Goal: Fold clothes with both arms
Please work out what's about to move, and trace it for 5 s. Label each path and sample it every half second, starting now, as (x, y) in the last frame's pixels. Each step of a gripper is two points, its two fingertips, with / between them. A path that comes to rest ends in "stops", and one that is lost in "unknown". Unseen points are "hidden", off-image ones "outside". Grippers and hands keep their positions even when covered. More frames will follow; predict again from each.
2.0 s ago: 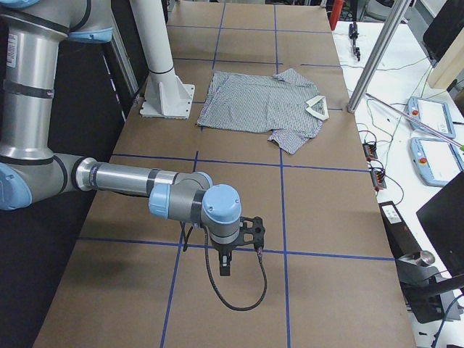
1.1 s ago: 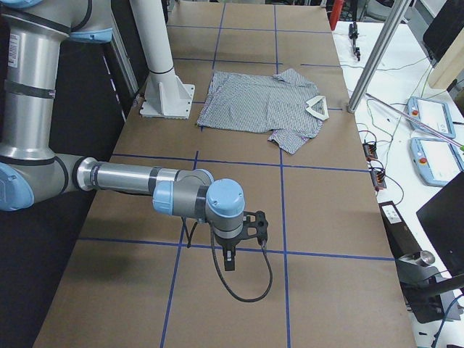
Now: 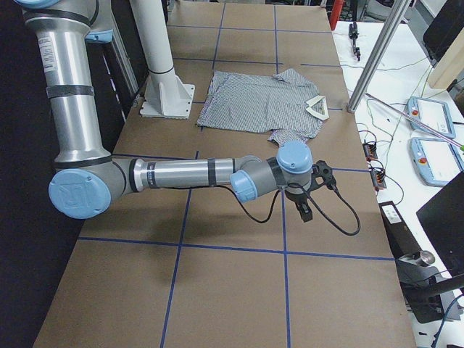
robot's left gripper: outside outside outside outside outside outside outside outside outside outside (286, 6)/(278, 11)
robot's right gripper: (293, 195)/(304, 218) (306, 152)/(312, 171) (304, 139)/(304, 147) (296, 144)/(296, 151) (293, 148)/(293, 155) (292, 150)/(292, 156) (293, 147)/(293, 148) (296, 122)/(296, 122) (296, 109)/(296, 109) (296, 105)/(295, 110) (301, 105)/(301, 117)

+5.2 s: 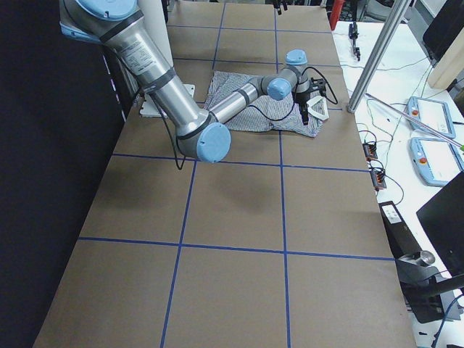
robot's left gripper: (285, 13)/(279, 17) (287, 34)/(285, 37) (290, 55)/(290, 59) (291, 65)/(291, 69) (291, 69)/(290, 73) (291, 72)/(291, 73) (292, 71)/(292, 71) (295, 75)/(295, 76) (291, 86)/(292, 87) (290, 82)/(290, 89) (282, 73)/(280, 80)
robot's right gripper: (303, 111)/(305, 124) (306, 137)/(314, 154) (303, 165)/(312, 185) (302, 168)/(312, 189) (302, 168)/(312, 189) (302, 169)/(312, 189) (302, 169)/(312, 189) (302, 169)/(312, 190) (302, 169)/(311, 190) (302, 164)/(311, 185) (286, 136)/(289, 155)

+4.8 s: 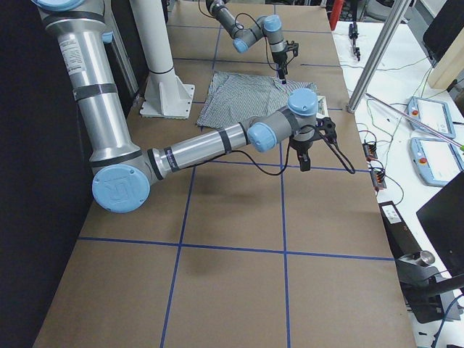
robot's left gripper: (286, 77)/(284, 85) (276, 67)/(273, 74) (255, 58)/(252, 63) (234, 63)/(233, 67) (223, 68)/(222, 73) (220, 71)/(219, 75) (219, 72)/(218, 76) (217, 73)/(216, 77) stops
robot's right gripper: (298, 149)/(304, 170) (266, 123)/(266, 140) (234, 110)/(229, 125) (216, 108)/(210, 121) (212, 108)/(207, 121) (212, 108)/(207, 121) (212, 109)/(207, 121) (212, 109)/(207, 122) (211, 109)/(206, 122) (207, 113)/(203, 121) (204, 116)/(199, 123)

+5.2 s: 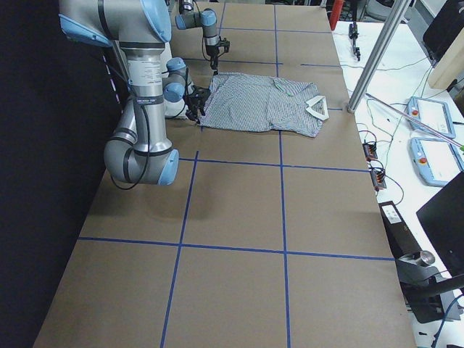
striped polo shirt: (262, 104) (262, 104) (262, 104) (260, 103) (255, 101) (250, 99) (255, 100) (262, 103) (264, 104) stops
robot's left gripper: (216, 76)/(216, 76) (216, 76)/(216, 76) (216, 76)/(216, 76) (215, 72)/(215, 72) (207, 47)/(207, 47) (211, 36)/(211, 37) (244, 44)/(244, 44) (270, 54)/(270, 55) (281, 68)/(281, 68) (285, 73)/(285, 73) (285, 73)/(285, 73)
robot's right gripper: (203, 117)/(199, 124) (203, 121)/(200, 126) (203, 124)/(202, 125) (205, 123)/(205, 123) (198, 104)/(198, 104) (196, 90)/(196, 90) (234, 97)/(234, 97) (266, 109)/(266, 109) (282, 121)/(282, 121) (290, 127)/(290, 127) (294, 126)/(294, 127)

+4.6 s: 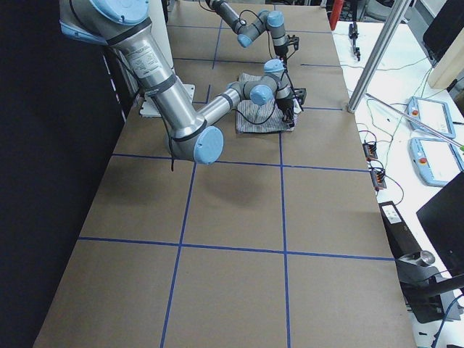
robot's left gripper: (285, 73)/(285, 74) (285, 72)/(285, 72) (284, 69)/(284, 69) (283, 65)/(283, 65) (284, 64)/(284, 64) (283, 66)/(283, 66) (279, 70)/(279, 70) (279, 72)/(278, 72) (279, 66)/(277, 72) (261, 65)/(258, 71) (246, 76)/(245, 79)
robot's right gripper: (292, 126)/(292, 127) (294, 125)/(294, 125) (292, 115)/(292, 115) (289, 108)/(289, 109) (292, 113)/(292, 113) (293, 121)/(293, 121) (293, 127)/(293, 128) (292, 127)/(292, 130) (294, 117)/(292, 129) (291, 118)/(291, 132) (291, 118)/(291, 133)

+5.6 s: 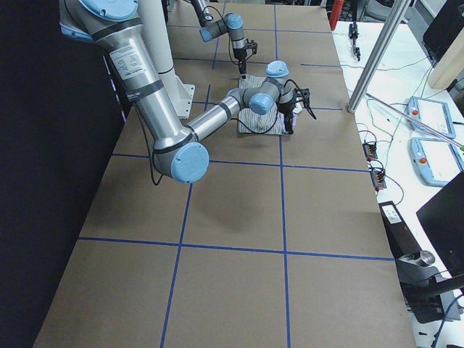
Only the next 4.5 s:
striped polo shirt: (267, 104) (266, 104) (268, 103) (273, 98) (278, 94) (284, 92) (289, 90) stops
robot's left gripper: (244, 77)/(243, 80) (242, 79)/(241, 81) (245, 77)/(245, 77) (271, 68)/(271, 68) (299, 68)/(299, 68) (309, 63)/(309, 65) (314, 49)/(310, 58) stops
robot's right gripper: (291, 119)/(291, 133) (291, 118)/(291, 133) (291, 118)/(291, 133) (291, 119)/(291, 134) (291, 119)/(291, 134) (291, 118)/(290, 133) (297, 106)/(294, 119) (302, 100)/(298, 108) (300, 102)/(296, 109) (297, 105)/(293, 112)

